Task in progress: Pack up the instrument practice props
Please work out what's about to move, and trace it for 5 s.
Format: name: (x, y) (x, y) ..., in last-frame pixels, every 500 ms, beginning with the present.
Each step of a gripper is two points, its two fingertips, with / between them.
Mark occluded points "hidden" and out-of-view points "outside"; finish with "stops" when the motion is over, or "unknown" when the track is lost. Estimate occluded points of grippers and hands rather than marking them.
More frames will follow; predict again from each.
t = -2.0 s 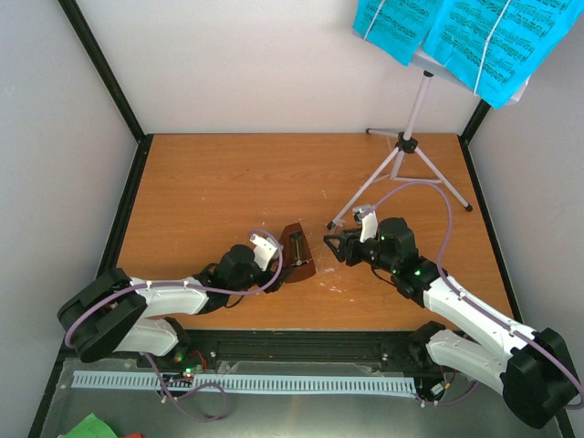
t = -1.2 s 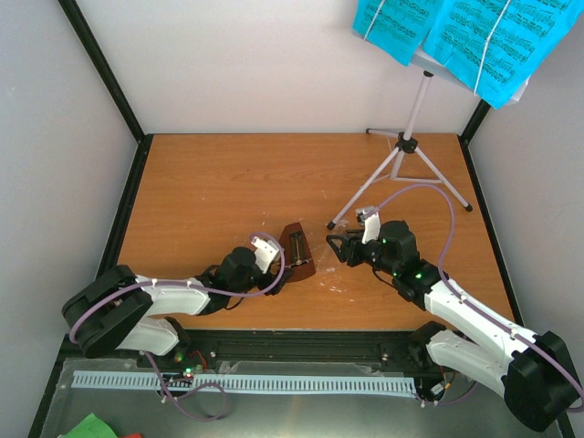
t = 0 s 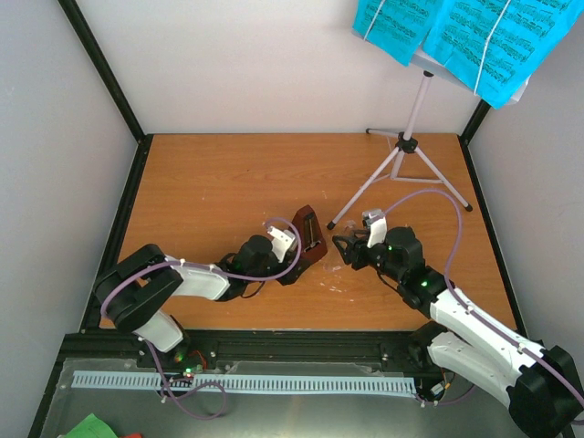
clear plastic metronome cover: (339, 246) (336, 243) (319, 235) (313, 237) (312, 236) stops
robot's left gripper: (298, 255)/(310, 265) (259, 204)/(282, 212) (204, 167)/(231, 171) (192, 179)/(224, 185) stops
robot's right gripper: (334, 237)/(349, 232) (331, 233)/(345, 222) (308, 232)/(322, 218) (303, 233)/(318, 219) (304, 232)/(319, 220) (303, 232)/(319, 220) (301, 233)/(317, 221) stops

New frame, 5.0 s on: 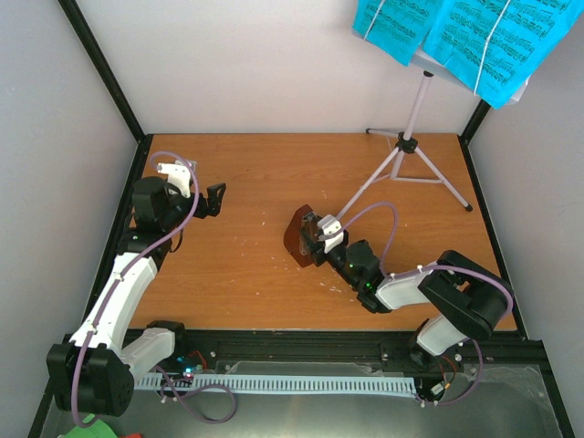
brown wooden metronome: (304, 237) (304, 237) (304, 237) (304, 237) (304, 237) (304, 237) (305, 237) (306, 238) (306, 238) (307, 239) (317, 249)
clear plastic metronome cover: (309, 234) (310, 232) (311, 234) (311, 234) (311, 234) (311, 234) (312, 234) (313, 234) (313, 235) (315, 235) (328, 243)
robot's left gripper: (192, 179)/(224, 186) (192, 179)/(224, 186) (236, 188)/(260, 202) (298, 199)/(319, 219) (299, 209)/(317, 226) (302, 213)/(314, 225) (302, 212)/(316, 225) (304, 211)/(319, 224) (304, 210)/(316, 220) (298, 218)/(318, 234) (306, 241)/(321, 254)
robot's right gripper: (299, 230)/(315, 218) (298, 236)/(325, 216) (343, 219)/(377, 208) (357, 228)/(390, 221) (357, 228)/(390, 223) stops

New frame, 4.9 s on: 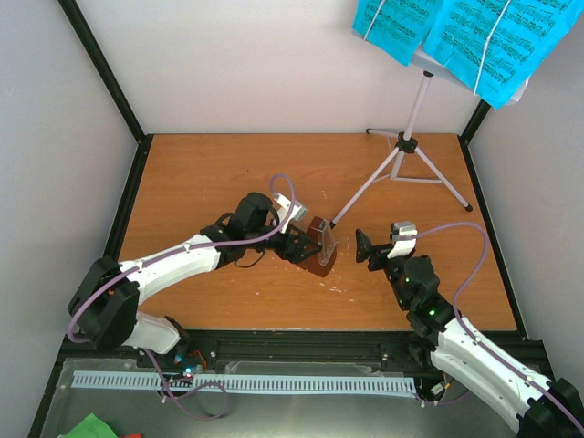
brown wooden metronome: (317, 248) (321, 252) (319, 252) (302, 255) (301, 254) (303, 250) (306, 240) (307, 238) (306, 236) (305, 235) (303, 233)
clear plastic metronome cover: (327, 243) (334, 245) (332, 245) (313, 244) (311, 241) (312, 234) (312, 221) (310, 219) (309, 216) stops
robot's left gripper: (305, 235)/(321, 249) (305, 244)/(318, 259) (293, 227)/(306, 244) (287, 218)/(303, 240) (299, 233)/(309, 251) (295, 225)/(306, 238) (293, 214)/(305, 220) (292, 214)/(304, 218) stops
robot's right gripper: (358, 229)/(392, 225) (351, 242)/(380, 245) (335, 237)/(355, 239) (306, 225)/(327, 223) (327, 230)/(354, 226) (330, 231)/(357, 226) (306, 253)/(332, 242) (302, 262)/(328, 252) (304, 265)/(325, 257) (306, 264)/(323, 257) (302, 261)/(322, 252)

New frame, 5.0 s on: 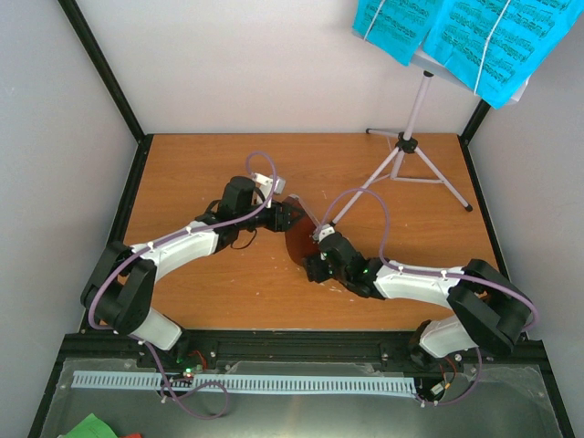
brown wooden metronome: (303, 233) (301, 231) (302, 237) (299, 246) (295, 247) (274, 252) (263, 255) (260, 249) (228, 204) (222, 201) (224, 201)
clear plastic metronome cover: (307, 213) (306, 211) (311, 220) (311, 234) (307, 236) (282, 245) (270, 250) (266, 244) (230, 196) (223, 193) (225, 194)
robot's left gripper: (291, 210)/(304, 215) (290, 208)/(303, 213) (294, 213)/(307, 221) (289, 224)/(306, 242) (259, 187)/(281, 204) (193, 157)/(226, 168) (188, 174)/(222, 183) (182, 173)/(218, 181) (176, 172)/(213, 178) (174, 171)/(211, 177) (169, 173)/(207, 178)
robot's right gripper: (301, 261)/(322, 252) (308, 259)/(317, 255) (310, 245)/(331, 238) (332, 235)/(354, 233) (316, 246)/(334, 240) (276, 273)/(291, 259) (265, 260)/(283, 233) (257, 253)/(270, 234) (224, 212)/(241, 198) (216, 215)/(239, 195) (304, 199)/(334, 188)

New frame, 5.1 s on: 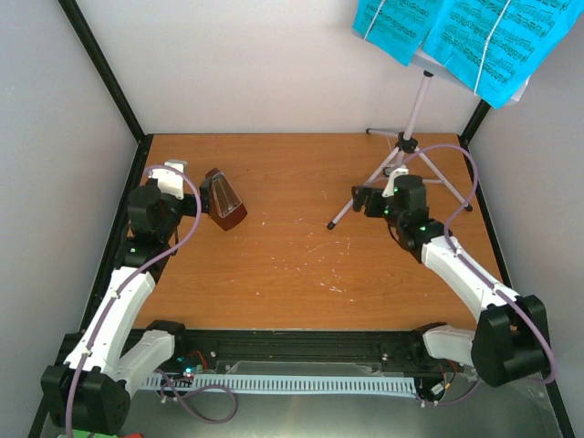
white tripod music stand: (413, 123) (413, 123) (413, 123) (411, 127) (405, 136) (377, 146) (336, 156) (335, 157) (334, 157) (331, 156) (316, 158)
blue sheet music page: (396, 18) (396, 18) (395, 18) (394, 21) (387, 27) (350, 36) (291, 51) (290, 53) (290, 53) (285, 52) (266, 58)
blue sheet music page: (500, 36) (500, 36) (499, 36) (500, 39) (499, 45) (470, 48) (423, 51) (423, 52) (423, 52) (417, 50) (394, 46)
robot's right gripper: (354, 189)/(385, 192) (369, 169)/(393, 180) (373, 165)/(385, 172) (375, 164)/(377, 166) (371, 180)/(374, 182) (341, 196)/(344, 196) (320, 215)/(322, 215) (325, 220)/(343, 214) (317, 222)/(333, 219) (324, 217)/(328, 216) (316, 218)/(320, 217)

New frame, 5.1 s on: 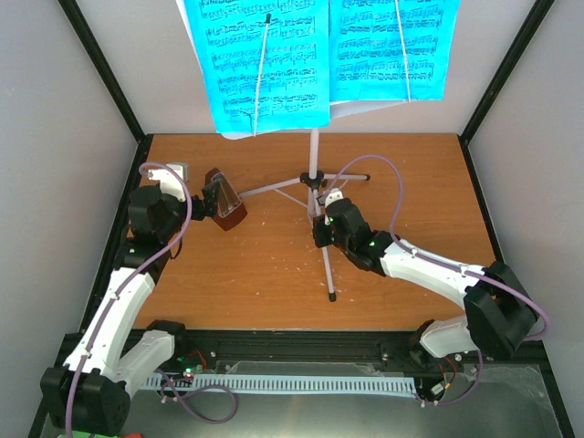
robot's left gripper: (184, 180)/(218, 183) (199, 178)/(228, 183) (202, 152)/(225, 171) (246, 118)/(255, 138) (256, 92)/(271, 105) (263, 86)/(275, 94) (267, 80)/(276, 86) (272, 79)/(279, 83) (277, 81)/(277, 81) (280, 84)/(280, 84) (280, 85)/(281, 86)
robot's right gripper: (316, 219)/(320, 217) (312, 217)/(329, 210) (328, 204)/(354, 194) (335, 172)/(351, 152) (333, 106)/(352, 94) (329, 92)/(343, 87) (321, 92)/(332, 89) (317, 88)/(326, 85) (317, 87)/(320, 86) (318, 86)/(318, 86) (345, 89)/(345, 88)

